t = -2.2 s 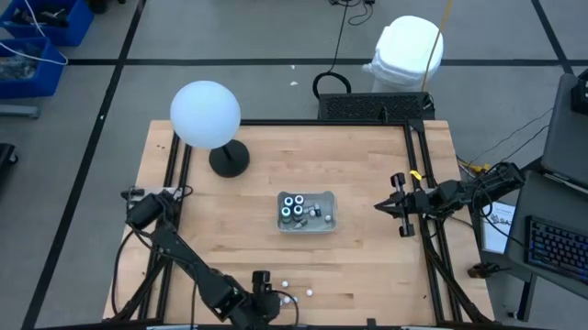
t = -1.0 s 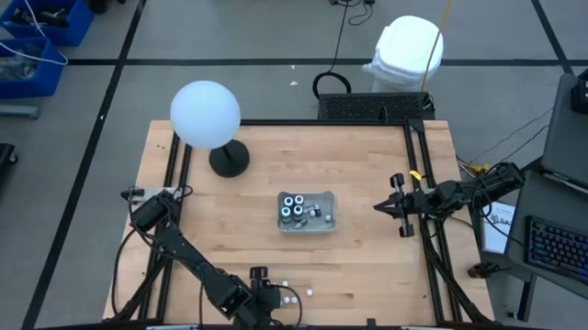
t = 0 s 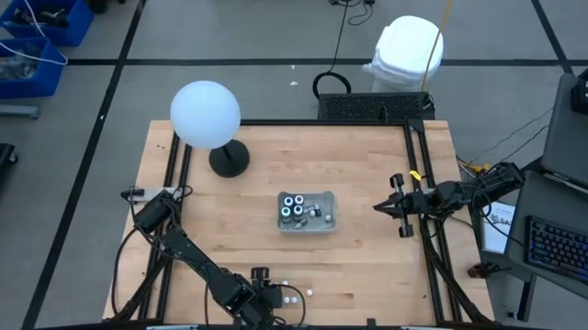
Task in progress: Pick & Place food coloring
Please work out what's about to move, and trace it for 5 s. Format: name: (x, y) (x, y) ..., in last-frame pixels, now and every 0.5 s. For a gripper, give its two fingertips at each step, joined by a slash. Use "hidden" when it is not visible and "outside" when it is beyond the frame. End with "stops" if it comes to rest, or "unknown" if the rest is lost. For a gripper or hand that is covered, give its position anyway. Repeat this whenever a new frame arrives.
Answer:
robot's left gripper: (274, 294)/(273, 309) (276, 297)/(274, 311) (273, 300)/(272, 305) (276, 280)/(275, 286) (315, 220)/(315, 225) (326, 202)/(326, 206) (330, 212)/(330, 216) (330, 210)/(329, 218) (322, 198)/(320, 216) (255, 209)/(255, 211) (236, 200)/(236, 200)

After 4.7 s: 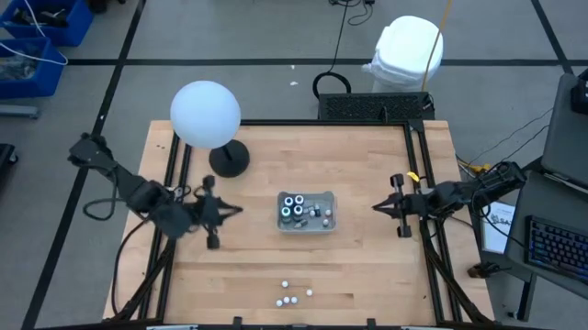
robot's left gripper: (245, 208)/(245, 209) (236, 202)/(236, 202) (237, 180)/(237, 180) (238, 182)/(238, 182) (238, 184)/(239, 185) stops
robot's right gripper: (373, 208)/(373, 208) (375, 205)/(375, 205) (369, 207)/(369, 207) (334, 251)/(334, 251) (309, 295)/(307, 288) (310, 300)/(306, 287) (311, 297)/(308, 283) (309, 303)/(306, 289) (306, 301)/(304, 287) (306, 298)/(305, 289) (308, 298)/(306, 293)

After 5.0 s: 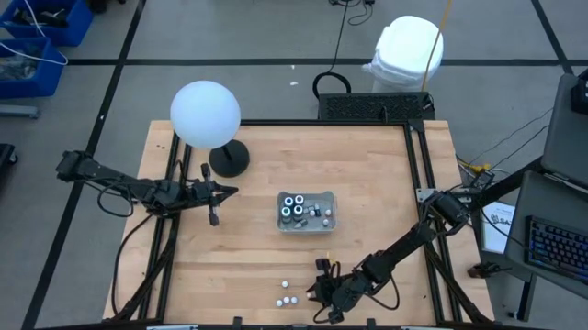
white-capped food coloring bottle: (311, 294) (315, 273) (321, 211) (320, 207) (315, 202) (314, 200) (318, 202) (326, 201) stops
robot's left gripper: (239, 189)/(240, 189) (239, 189)/(240, 189) (239, 189)/(240, 189) (240, 189)/(240, 190) (239, 188)/(239, 189) (239, 189)/(240, 189) (239, 189)/(240, 189) (239, 187)/(239, 188) (239, 187)/(239, 188) (239, 191)/(239, 192) (244, 218)/(243, 219)
robot's right gripper: (308, 298)/(306, 293) (309, 275)/(308, 272) (317, 211)/(317, 208) (319, 207)/(320, 204) (316, 199)/(316, 196) (316, 199)/(316, 196) (316, 202)/(316, 199) (316, 201)/(317, 195) (350, 226)/(350, 225) (364, 209)/(364, 209) (367, 206)/(367, 206)

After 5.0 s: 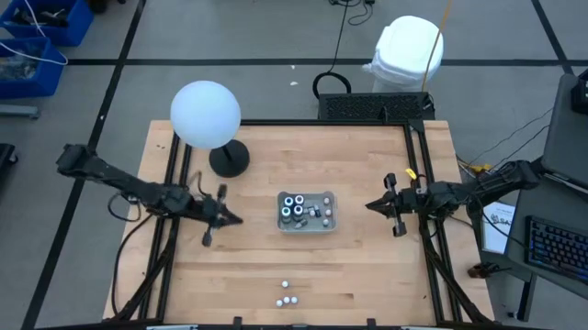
white-capped food coloring bottle: (285, 284) (285, 284) (285, 284) (285, 284) (285, 284) (285, 284) (281, 280) (277, 276) (275, 269) (307, 240) hidden
robot's left gripper: (244, 222)/(244, 223) (259, 271)/(259, 272) (286, 277)/(279, 289) (291, 286)/(283, 297) (290, 281)/(283, 292) (290, 284)/(283, 294) (290, 285)/(285, 292) (287, 278)/(284, 283) (280, 269)/(277, 273) (309, 240)/(307, 244) (337, 210)/(336, 215)

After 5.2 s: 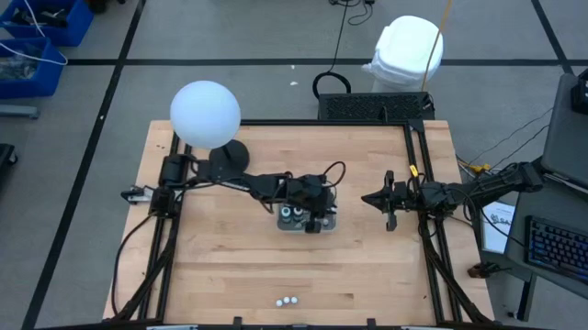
robot's left gripper: (336, 208)/(336, 211) (331, 214)/(331, 218) (332, 216)/(331, 220) (332, 213)/(331, 217) (330, 213)/(330, 217) (330, 211)/(329, 214) (330, 211)/(330, 214) (334, 208)/(333, 218) (284, 205)/(283, 212) (253, 223)/(253, 223) (254, 209)/(254, 211)
robot's right gripper: (362, 199)/(362, 199) (362, 199)/(362, 199) (362, 199)/(362, 199) (362, 199)/(362, 199) (362, 199)/(362, 199) (362, 199)/(362, 199) (362, 199)/(362, 199) (362, 199)/(362, 199) (362, 199)/(362, 199) (362, 199)/(362, 199) (349, 215)/(349, 215)

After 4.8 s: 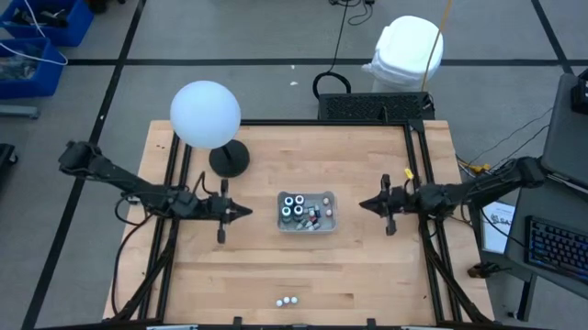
white-capped food coloring bottle: (294, 300) (294, 300) (294, 300) (294, 300) (294, 300) (294, 300) (294, 300) (295, 299) (300, 287) (313, 228) (313, 216)
robot's right gripper: (360, 203)/(360, 203) (314, 255)/(314, 255) (292, 297)/(291, 286) (293, 308)/(291, 293) (293, 307)/(290, 295) (292, 306)/(290, 296) (292, 306)/(290, 297) (292, 302)/(291, 298) (296, 295)/(295, 292) (311, 221)/(311, 218) (308, 215)/(309, 213)

